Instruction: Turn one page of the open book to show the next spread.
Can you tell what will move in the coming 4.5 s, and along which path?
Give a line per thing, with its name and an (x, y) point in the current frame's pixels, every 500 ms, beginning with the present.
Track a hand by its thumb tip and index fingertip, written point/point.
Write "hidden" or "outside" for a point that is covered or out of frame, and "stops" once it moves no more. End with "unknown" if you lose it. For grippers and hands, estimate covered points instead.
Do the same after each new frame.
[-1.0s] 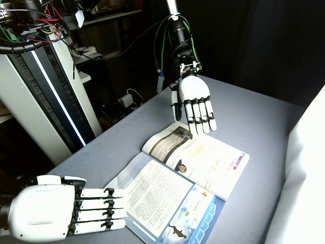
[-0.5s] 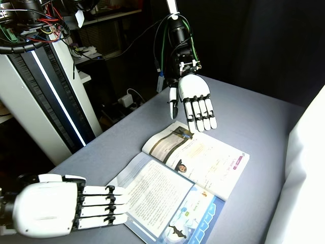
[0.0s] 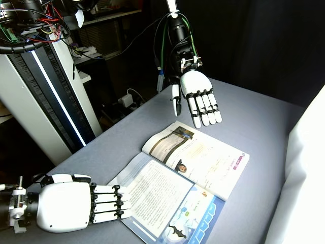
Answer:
printed book page: (166, 199) (169, 197) (173, 193) (184, 181) (195, 170) (200, 162) (197, 159) stops
left white robot hand: (90, 179)/(127, 190) (95, 178)/(131, 189) (102, 175)/(138, 184) (120, 159)/(154, 162) (138, 143)/(170, 141) (146, 126)/(179, 118) (139, 109)/(178, 95) (128, 125)/(170, 118) (115, 154)/(156, 157) (102, 175)/(141, 186)
right white robot hand: (177, 115)/(198, 127) (178, 113)/(199, 125) (180, 111)/(200, 122) (185, 108)/(203, 118) (190, 105)/(207, 114) (191, 102)/(209, 112) (187, 99)/(208, 112) (186, 103)/(207, 113) (183, 109)/(204, 116) (177, 112)/(199, 119)

